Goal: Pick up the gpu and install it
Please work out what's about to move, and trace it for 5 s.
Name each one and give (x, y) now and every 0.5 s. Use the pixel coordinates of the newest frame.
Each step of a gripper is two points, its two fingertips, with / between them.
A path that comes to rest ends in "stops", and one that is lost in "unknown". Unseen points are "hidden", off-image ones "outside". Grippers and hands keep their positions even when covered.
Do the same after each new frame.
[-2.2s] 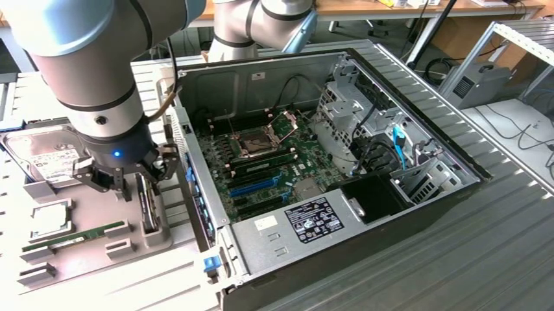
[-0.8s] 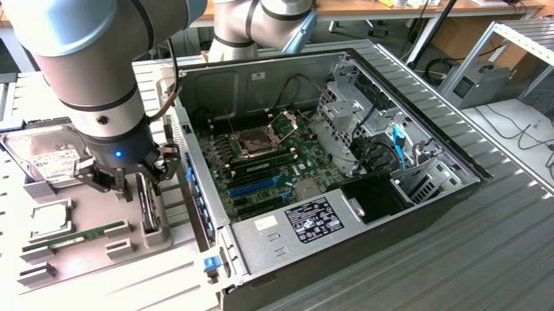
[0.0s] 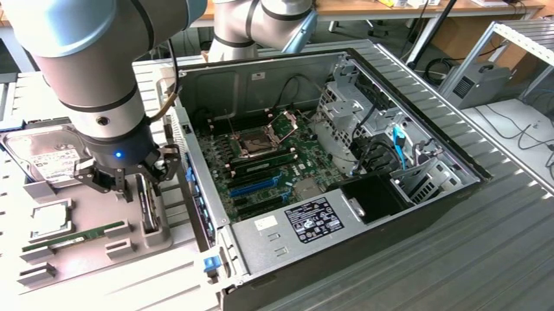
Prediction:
graphics card: (146, 198) (146, 198) (146, 198) (145, 198) (145, 198) (145, 198) (145, 198) (143, 193) (138, 182) (133, 171) (129, 160)
black two-finger gripper: (129, 201)/(158, 194) (129, 201)/(158, 194) (135, 201)/(153, 196) (137, 200)/(151, 197) (137, 200)/(151, 197) (137, 200)/(151, 197) (137, 200)/(151, 196) (134, 195)/(150, 192) (129, 184)/(145, 180) (124, 171)/(141, 168) (119, 160)/(138, 156)

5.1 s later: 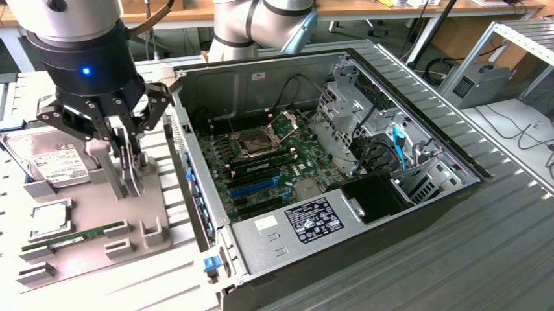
graphics card: (128, 158) (128, 157) (127, 156) (127, 155) (127, 154) (126, 153) (126, 152) (126, 152) (126, 151) (125, 149) (123, 147)
black two-finger gripper: (118, 157)/(137, 154) (117, 156)/(136, 153) (117, 155)/(136, 151) (117, 154)/(136, 150) (116, 153)/(135, 149) (116, 151)/(135, 148) (115, 151)/(134, 147) (115, 150)/(134, 147) (115, 149)/(134, 146) (114, 147)/(133, 143) (113, 144)/(133, 141)

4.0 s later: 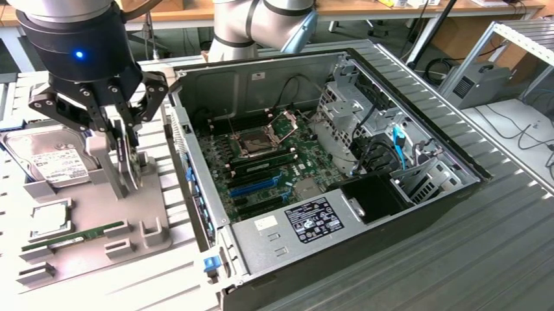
graphics card: (126, 151) (125, 149) (123, 147) (122, 144) (121, 141) (120, 138) (118, 134) (117, 130) (116, 126) stops
black two-finger gripper: (115, 149)/(134, 146) (114, 147)/(133, 143) (113, 144)/(133, 141) (111, 142)/(132, 138) (110, 138)/(131, 135) (109, 134)/(129, 130) (107, 130)/(128, 126) (105, 125)/(126, 122) (104, 123)/(125, 119) stops

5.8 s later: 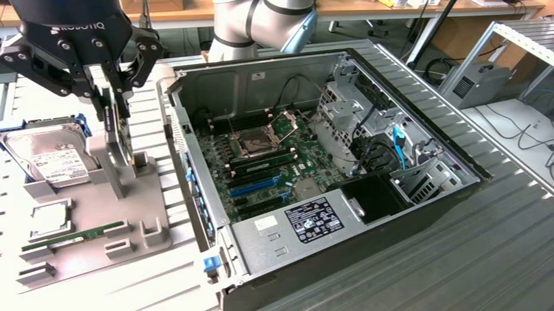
graphics card: (115, 124) (122, 121) (129, 118) (137, 116) (144, 113) (156, 111) (168, 108) (181, 106) (195, 103) (208, 101) (221, 98)
black two-finger gripper: (103, 120)/(125, 117) (110, 118)/(132, 114) (118, 115)/(138, 112) (125, 113)/(145, 109) (132, 111)/(152, 107) (145, 108)/(164, 105) (158, 106)/(176, 103) (171, 104)/(189, 101) (184, 102)/(202, 98) (198, 100)/(215, 96) (211, 98)/(227, 94)

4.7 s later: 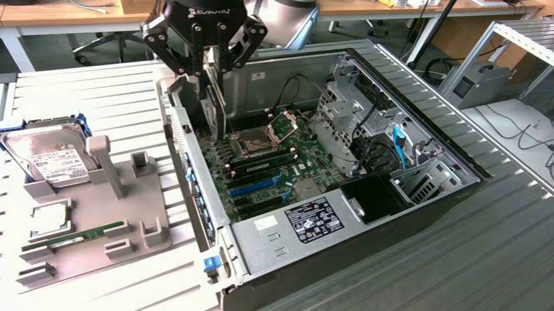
graphics card: (214, 99) (225, 98) (237, 96) (248, 94) (260, 92) (272, 90) (280, 88) (288, 87) (296, 85) (303, 84) (311, 82)
black two-finger gripper: (204, 98)/(221, 95) (215, 97)/(232, 93) (226, 95)/(243, 92) (239, 93)/(254, 90) (251, 92)/(266, 88) (263, 90)/(278, 86) (272, 89)/(286, 85) (281, 87)/(294, 83) (290, 86)/(302, 82) (298, 85)/(310, 80) (306, 83)/(317, 79)

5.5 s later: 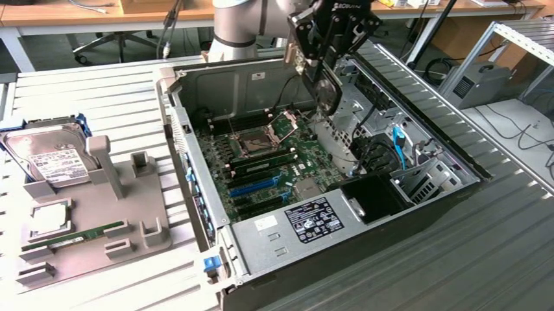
graphics card: (319, 80) (331, 77) (338, 76) (341, 76) stops
black two-finger gripper: (314, 81)/(325, 77) (327, 79)/(338, 75) (335, 78)/(345, 73) (338, 77)/(348, 73) stops

